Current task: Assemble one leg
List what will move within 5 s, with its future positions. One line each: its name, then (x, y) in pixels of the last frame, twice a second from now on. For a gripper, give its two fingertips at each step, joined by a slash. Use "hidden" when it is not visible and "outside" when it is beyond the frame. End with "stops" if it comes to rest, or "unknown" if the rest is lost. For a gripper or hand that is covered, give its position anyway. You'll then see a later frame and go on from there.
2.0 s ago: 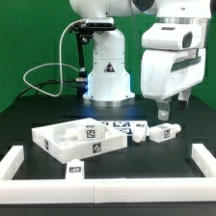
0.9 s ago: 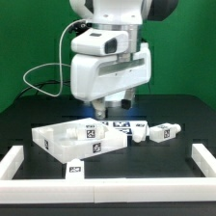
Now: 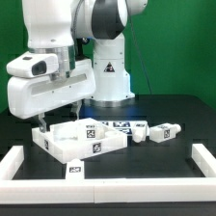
white square tabletop: (80, 138) (80, 138) (94, 135) (108, 133) (124, 133) (147, 146) (163, 161) (164, 164) stops
white table leg with tags: (87, 132) (87, 132) (96, 129) (105, 126) (117, 128) (145, 149) (164, 168) stops
gripper: (47, 131)/(70, 121) (34, 148)/(61, 140) (39, 151)/(58, 145) (48, 145)/(50, 144) (78, 137)/(80, 136) (109, 157)/(112, 157) (115, 164)/(118, 164) (116, 170)/(119, 170) (104, 142)/(134, 142) (117, 128)/(151, 127) (132, 115)/(160, 120)

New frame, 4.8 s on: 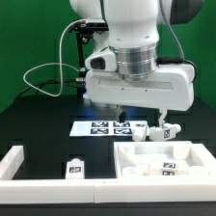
gripper: (123, 124)/(155, 127) (138, 111)/(164, 118) (154, 101)/(177, 106) (149, 98)/(172, 104) (149, 108)/(168, 116) (157, 117)/(176, 126) (156, 119)/(174, 128) (153, 120)/(171, 129) (151, 118)/(168, 128) (152, 119)/(168, 129) (152, 121)/(168, 131)

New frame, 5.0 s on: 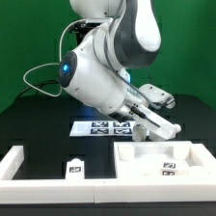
white table leg with tags: (165, 132) (165, 128) (163, 122) (157, 108) (162, 96) (171, 99) (188, 102) (203, 110) (204, 121) (198, 136) (200, 145)
gripper: (152, 121)/(168, 131) (155, 123)/(165, 130) (160, 109)/(167, 113) (156, 108)/(164, 111) (158, 89)/(170, 90) (165, 93)/(179, 93) (182, 95)/(199, 94) (192, 104)/(210, 103) (194, 108)/(211, 106) (189, 130)/(206, 130) (191, 136)/(208, 136)

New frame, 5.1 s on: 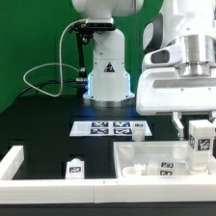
white table leg with tags: (200, 146) (200, 150) (200, 153) (201, 152) (201, 152) (201, 152) (200, 153) stops
gripper: (190, 138)/(207, 138) (190, 145)/(206, 145) (185, 146)/(209, 146) (180, 115)/outside (180, 129)/outside (187, 140)/outside (196, 140)/(214, 143) (195, 141)/(207, 146) (193, 140)/(199, 147) (184, 140)/(212, 149) (185, 143)/outside

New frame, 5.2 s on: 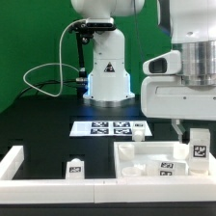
gripper: (188, 143)/outside (196, 144)/(211, 147) (201, 144)/(206, 150) (191, 144)/(213, 151) (178, 147)/(214, 151) (184, 147)/outside (195, 146)/(211, 149) (200, 147)/(204, 153) (197, 147)/(213, 155) (190, 147)/outside (184, 150)/outside

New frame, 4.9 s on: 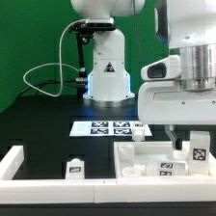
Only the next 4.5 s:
gripper: (183, 149)/outside (193, 150)/(210, 152) (196, 149)/(206, 154) (203, 150)/(202, 156) (205, 148)/(208, 157) (197, 145)/outside (183, 147)/outside (192, 148)/(209, 150) (198, 146)/(205, 151) (200, 146)/(201, 152)

